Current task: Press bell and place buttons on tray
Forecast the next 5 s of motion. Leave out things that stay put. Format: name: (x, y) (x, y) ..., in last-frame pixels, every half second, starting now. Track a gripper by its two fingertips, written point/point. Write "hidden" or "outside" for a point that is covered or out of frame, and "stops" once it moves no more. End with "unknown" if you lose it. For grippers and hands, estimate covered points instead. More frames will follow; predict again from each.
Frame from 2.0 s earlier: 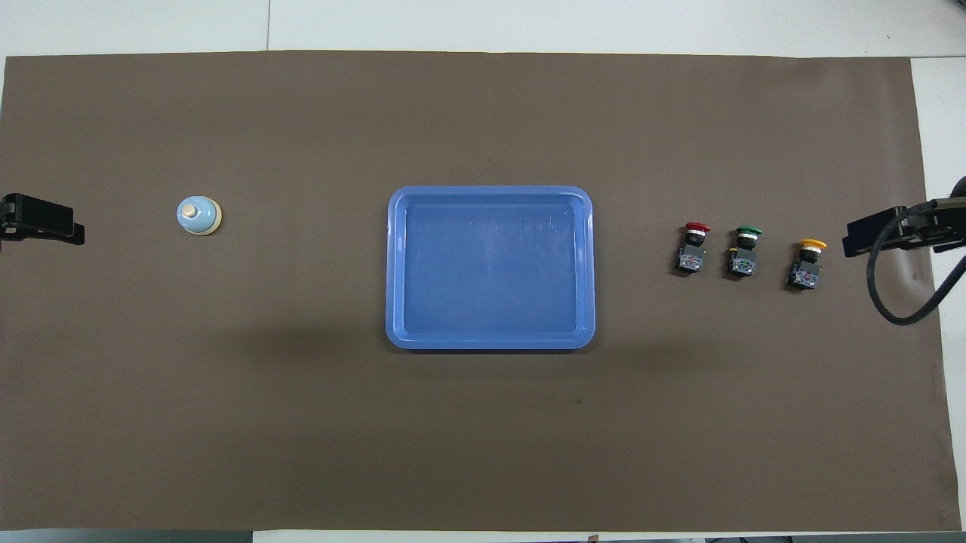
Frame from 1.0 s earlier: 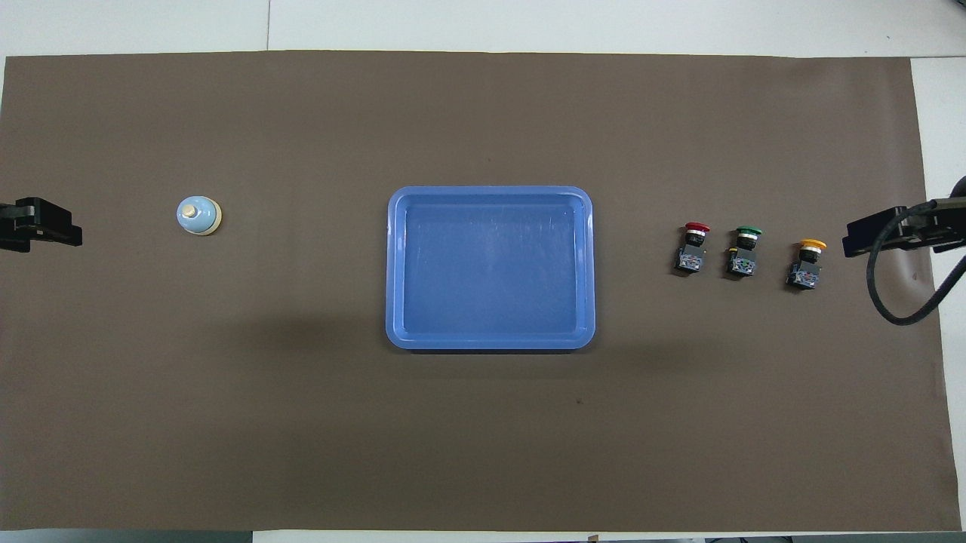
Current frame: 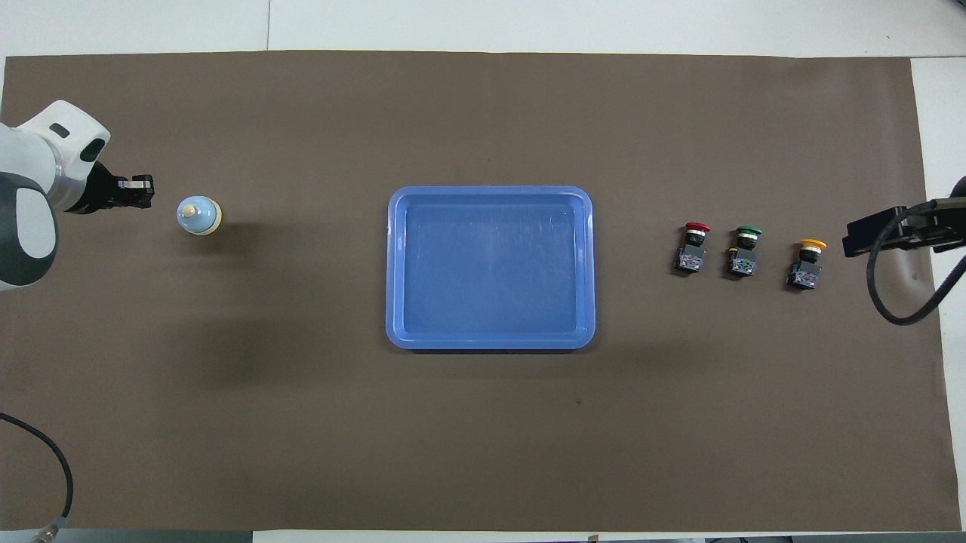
robot's left gripper: (143, 196)/(143, 196) (171, 195)/(171, 195) (172, 198)/(172, 198) (181, 210)/(180, 210) (182, 211)/(181, 211) (138, 180)/(120, 184) (65, 214)/outside (56, 253)/outside (72, 252)/outside (79, 237)/(3, 253) (88, 251)/(12, 260)
robot's right gripper: (937, 241)/(852, 245) (937, 241)/(852, 245) (937, 241)/(852, 245) (937, 241)/(852, 245) (937, 241)/(852, 245) (937, 241)/(852, 245) (937, 241)/(852, 245) (936, 242)/(852, 247) (935, 252)/(851, 256) (899, 253)/(818, 256) (797, 271)/(727, 264)

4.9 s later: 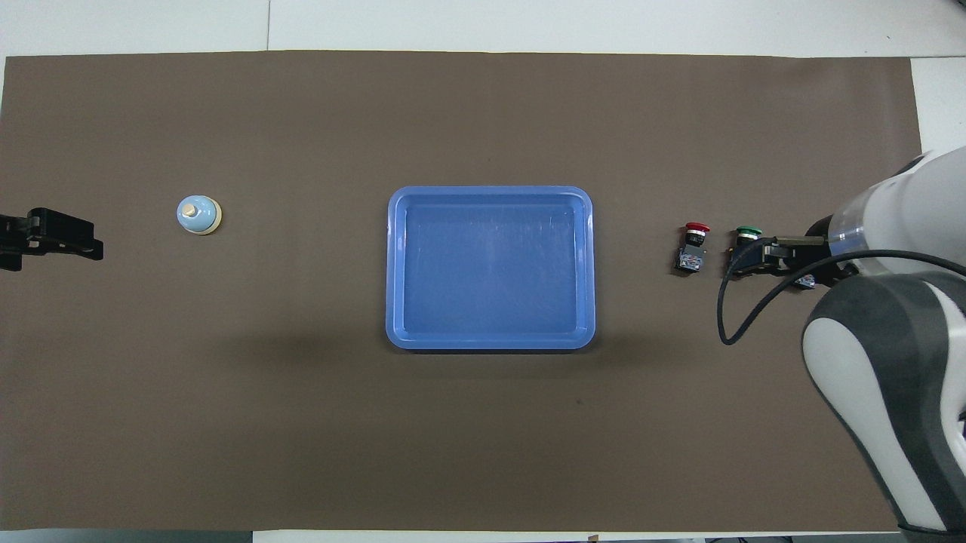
red push button: (693, 249) (693, 249) (693, 249) (693, 249) (693, 249) (693, 249) (681, 229) (617, 238) (551, 257) stops
robot's right gripper: (808, 272)/(736, 266) (752, 257)/(692, 247) (728, 263)/(673, 252) (715, 261)/(664, 251) (716, 256)/(668, 247) (701, 255)/(678, 250) (701, 247)/(677, 242) (624, 238)/(598, 232) (566, 261)/(542, 257) (556, 266)/(533, 263) (580, 267)/(528, 255)

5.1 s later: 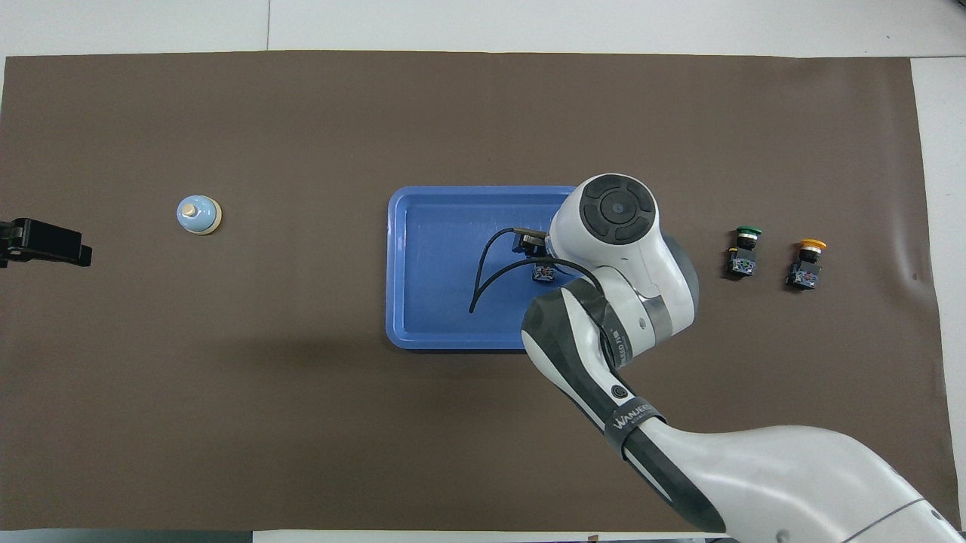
green push button: (744, 252) hidden (744, 252) (744, 252) (744, 252) (744, 252) (744, 252) (745, 251) (746, 248) (722, 234) (618, 236)
robot's right gripper: (593, 263)/(539, 250) (689, 253)/(628, 237) (792, 250)/(731, 237) (798, 271)/(742, 257) (783, 275)/(730, 261) (774, 270)/(722, 257) (769, 263)/(721, 250) (757, 261)/(724, 253) (751, 257)/(729, 251) (717, 226)/(693, 220) (587, 256)/(563, 250)

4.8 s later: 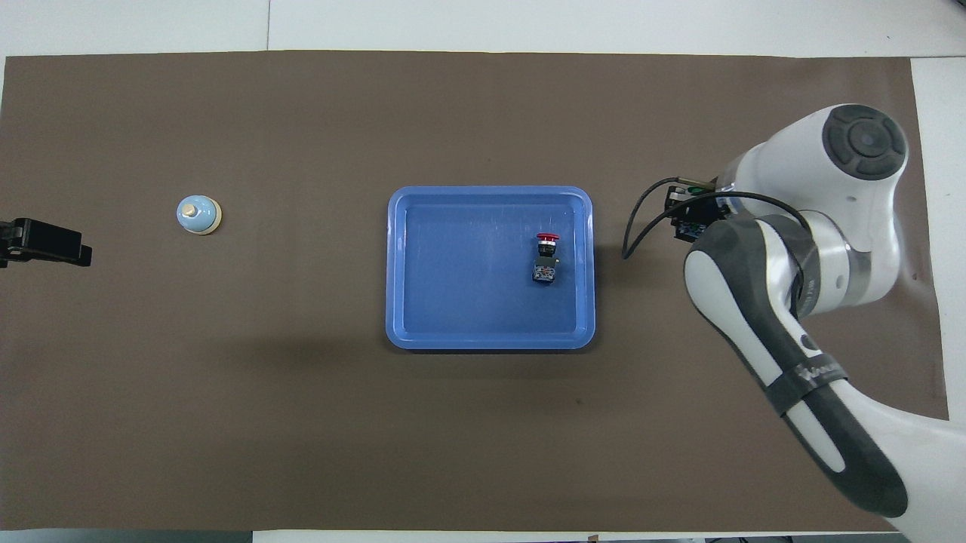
green push button: (690, 217) (522, 262) hidden hidden (501, 267) stops
robot's right gripper: (639, 237)/(614, 230) (530, 273)/(506, 267) (502, 278)/(480, 273) (510, 277)/(485, 270) (565, 257)/(513, 235) (703, 234)/(647, 209) (809, 243)/(753, 221) (832, 264)/(779, 244) (832, 272)/(780, 252) (826, 270)/(776, 250) (811, 267)/(783, 256)

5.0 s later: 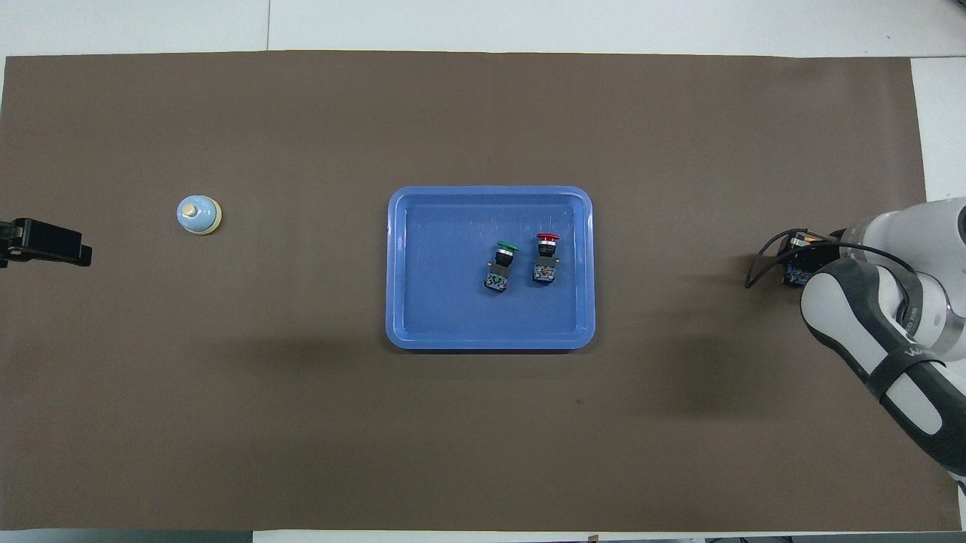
yellow push button: (801, 264) (797, 264) (752, 238) (646, 238) (545, 256) hidden hidden hidden hidden (454, 296) (454, 296)
robot's right gripper: (811, 267)/(783, 256) (804, 267)/(783, 260) (763, 239)/(740, 233) (633, 247)/(610, 239) (524, 276)/(501, 268) (466, 294)/(444, 288) (465, 294)/(443, 287) (467, 300)/(446, 294) (477, 303)/(436, 290) (489, 293)/(439, 275) (588, 240)/(535, 210)

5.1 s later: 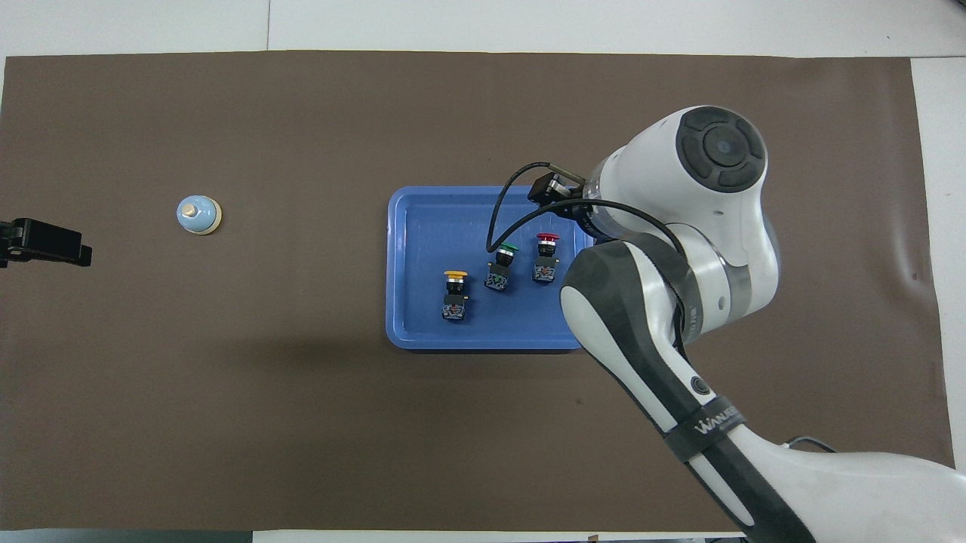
robot's left gripper: (75, 254)/outside (75, 254)/outside (75, 254)/outside (78, 254)/(1, 256) (106, 237)/(35, 237) (122, 229)/(113, 230) (178, 205)/(177, 205) (183, 197)/(182, 197) (189, 211)/(189, 212) (189, 213)/(188, 213) (147, 196)/(147, 196)
robot's right gripper: (601, 238)/(547, 209) (703, 234)/(642, 222) (807, 248)/(738, 248) (889, 261)/(805, 269) (912, 260)/(826, 266) stops

